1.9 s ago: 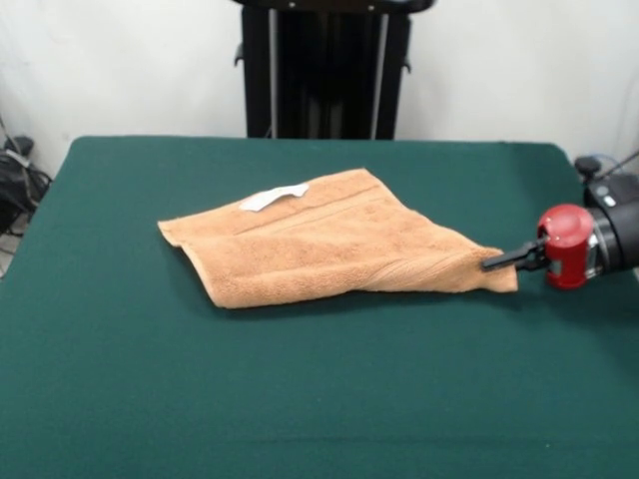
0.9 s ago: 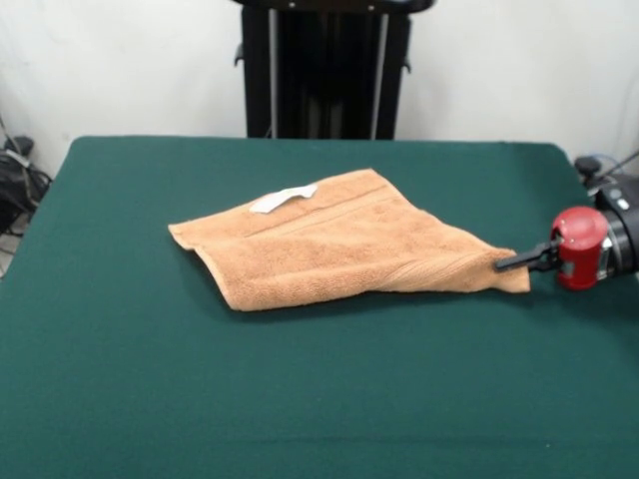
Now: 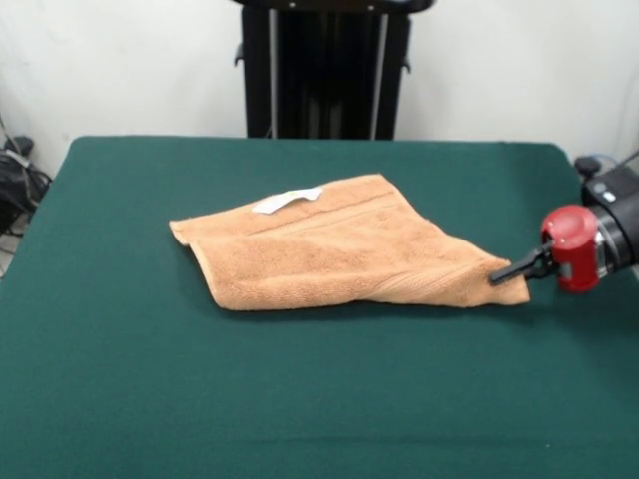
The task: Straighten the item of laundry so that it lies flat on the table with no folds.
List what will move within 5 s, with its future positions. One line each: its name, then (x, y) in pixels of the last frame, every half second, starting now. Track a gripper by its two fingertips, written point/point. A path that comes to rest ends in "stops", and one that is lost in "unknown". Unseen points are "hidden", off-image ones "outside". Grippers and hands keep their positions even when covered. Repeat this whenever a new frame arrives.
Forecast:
orange towel: (341, 249) (340, 249) (340, 249) (340, 249) (339, 251) (338, 254) (336, 259) (332, 263) stops
gripper: (492, 289)/(492, 289) (491, 284)/(491, 284) (491, 284)/(491, 284) (490, 283)/(490, 283) (490, 276)/(490, 276) (491, 266)/(491, 266) (484, 278)/(484, 278) (481, 287)/(481, 287) (482, 286)/(482, 286) (482, 285)/(482, 285) (483, 295)/(483, 295)

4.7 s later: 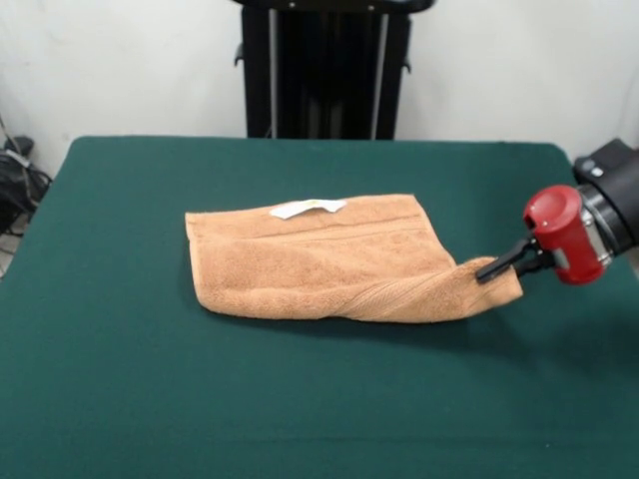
gripper: (483, 288)/(483, 288) (483, 297)/(483, 297) (485, 303)/(485, 303) (476, 317)/(476, 317) (462, 329)/(462, 329) (458, 329)/(445, 312) (451, 328)/(436, 306) (451, 326)/(435, 303) (445, 324)/(432, 302) (426, 315)/(426, 315) (427, 317)/(427, 317)

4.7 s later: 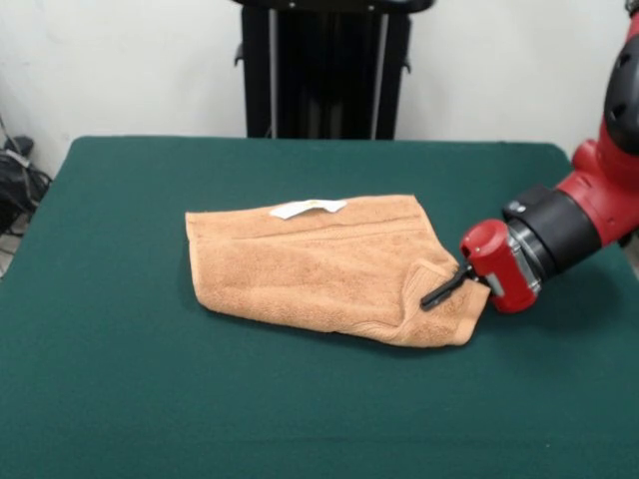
orange towel: (333, 270) (334, 271) (335, 271) (335, 271) (332, 265) (328, 258) (326, 254) (327, 254) (330, 255) stops
gripper: (427, 315)/(427, 315) (427, 319)/(427, 319) (428, 319)/(428, 319) (430, 317)/(430, 317) (429, 298)/(429, 298) (423, 265)/(423, 265) (427, 249)/(427, 249) (436, 244)/(436, 244) (443, 243)/(443, 243) (445, 246)/(445, 246) (446, 253)/(446, 253)

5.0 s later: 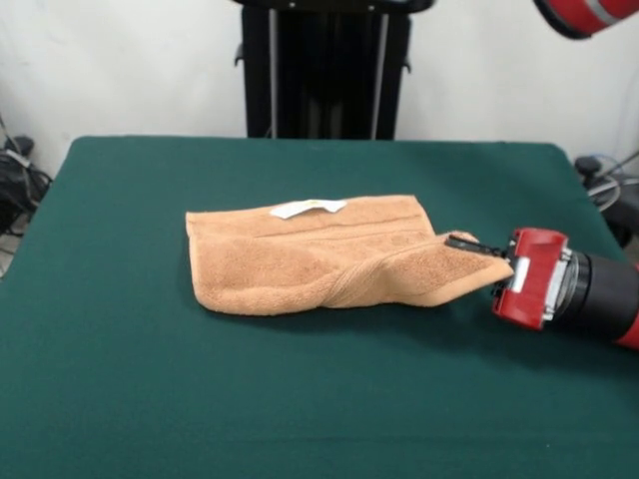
orange towel: (332, 256) (327, 253) (322, 251) (322, 251) (324, 251) (326, 251) (329, 250) (332, 251) (346, 246) (369, 239) (374, 240)
gripper: (446, 253)/(446, 253) (444, 230)/(444, 230) (429, 212)/(429, 212) (428, 206)/(428, 206) (435, 208)/(435, 208) (444, 201)/(444, 201) (451, 200)/(451, 200) (454, 199)/(454, 199) (467, 177)/(467, 177) (492, 155)/(492, 155) (500, 153)/(500, 153)

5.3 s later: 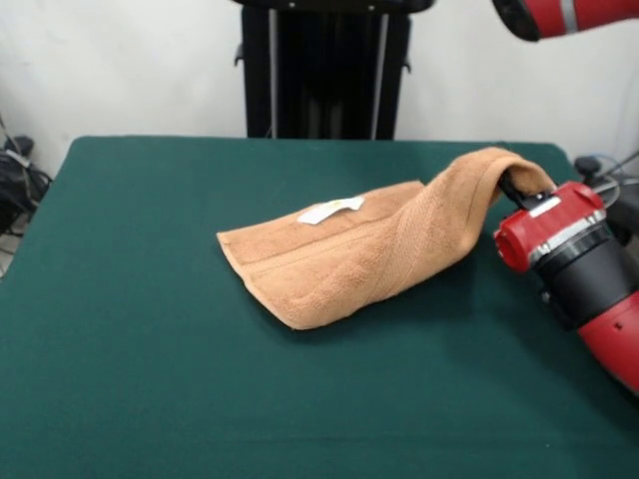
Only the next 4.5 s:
orange towel: (374, 242) (374, 242) (373, 249) (373, 249) (366, 272) (405, 323) (408, 333) stops
gripper: (498, 154)/(498, 154) (493, 155)/(493, 155) (493, 156)/(500, 152) (482, 166)/(515, 148) (430, 215)/(452, 187) (515, 455)/(486, 418) (493, 445)/(464, 417) (493, 445)/(461, 419) (492, 453)/(454, 428) (498, 451)/(458, 427)

